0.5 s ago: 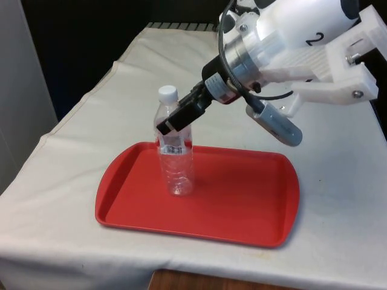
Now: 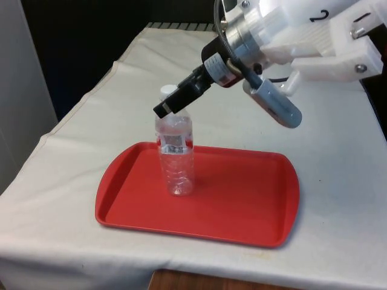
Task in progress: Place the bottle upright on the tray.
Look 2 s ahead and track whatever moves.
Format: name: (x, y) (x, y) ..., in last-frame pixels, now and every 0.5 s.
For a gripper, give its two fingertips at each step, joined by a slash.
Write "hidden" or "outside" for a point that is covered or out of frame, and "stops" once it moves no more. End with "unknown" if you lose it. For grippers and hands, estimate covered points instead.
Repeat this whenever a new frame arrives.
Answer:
black robot gripper: (157, 112)/(175, 100) (154, 99)/(175, 87) (151, 89)/(176, 76) (146, 83)/(174, 70) (139, 78)/(171, 65)

